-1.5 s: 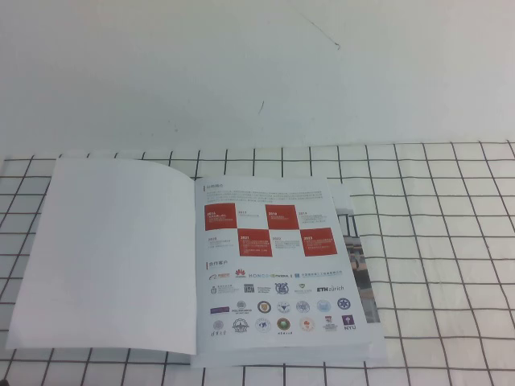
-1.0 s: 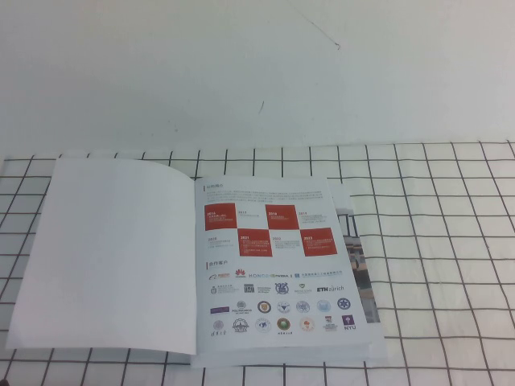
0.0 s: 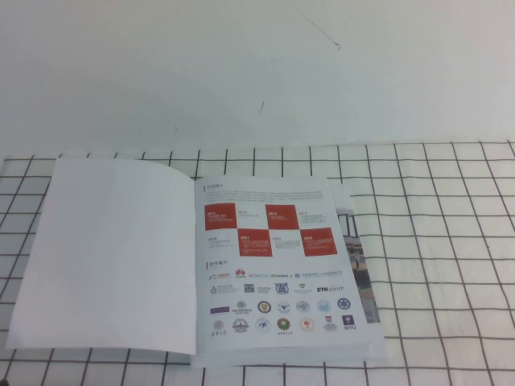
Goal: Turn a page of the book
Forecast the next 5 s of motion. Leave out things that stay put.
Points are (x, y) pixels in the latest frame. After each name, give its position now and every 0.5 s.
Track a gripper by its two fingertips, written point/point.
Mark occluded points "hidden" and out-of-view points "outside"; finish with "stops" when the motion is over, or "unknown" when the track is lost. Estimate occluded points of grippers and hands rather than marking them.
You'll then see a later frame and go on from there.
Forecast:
robot's left gripper: outside outside outside outside (74, 226)/(74, 226) (132, 266)/(132, 266) (137, 302)/(137, 302) stops
robot's right gripper: outside outside outside outside outside (404, 255)/(404, 255) (321, 253)/(339, 246) (317, 262)/(339, 257) (324, 261)/(345, 254) (323, 265)/(345, 260) (334, 276)/(355, 269)

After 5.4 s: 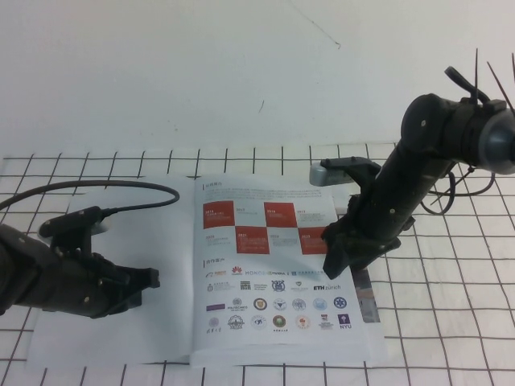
book page with red squares and logos: (272, 260) (253, 255) (252, 254) (259, 255) (253, 256) (253, 256) (253, 255) (253, 252) (248, 236) (226, 226) (209, 222)
robot's left gripper: (137, 297)/(137, 297) (136, 294)/(136, 294) (151, 288)/(151, 288) (153, 277)/(153, 277) (150, 276)/(150, 276) (153, 276)/(153, 276) (156, 279)/(156, 279) (160, 280)/(160, 280) (161, 278)/(161, 278) (162, 276)/(162, 276) (170, 275)/(170, 275)
robot's right gripper: (328, 273)/(349, 267) (305, 259)/(327, 257) (309, 249)/(330, 245) (316, 260)/(339, 256) (305, 259)/(328, 258) (297, 256)/(320, 254) (308, 264)/(331, 260) (304, 262)/(326, 259) (295, 239)/(318, 236) (257, 233)/(277, 232) (220, 203)/(237, 209)

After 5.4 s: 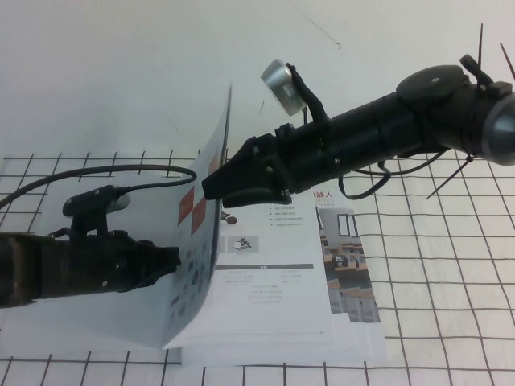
book page with red squares and logos: (200, 221) (195, 221) (195, 221) (192, 220) (190, 219) (185, 219) (178, 220) (159, 229) (129, 243) (100, 257) (103, 263)
robot's left gripper: (172, 266)/(172, 266) (149, 197)/(149, 197) (132, 261)/(132, 261) (183, 311)/(183, 311) (227, 316)/(227, 316) (233, 271)/(233, 271) (185, 254)/(185, 254) (162, 247)/(162, 247) (137, 275)/(137, 275) (136, 315)/(136, 315) (173, 269)/(173, 269)
robot's right gripper: (208, 187)/(222, 196) (204, 180)/(218, 189) (204, 180)/(218, 188) (203, 179)/(217, 187) (192, 177)/(207, 185) (189, 176)/(203, 184) (188, 158)/(199, 164) (246, 224)/(249, 222) (256, 262)/(256, 262) (279, 276)/(279, 276) (307, 283)/(307, 283)

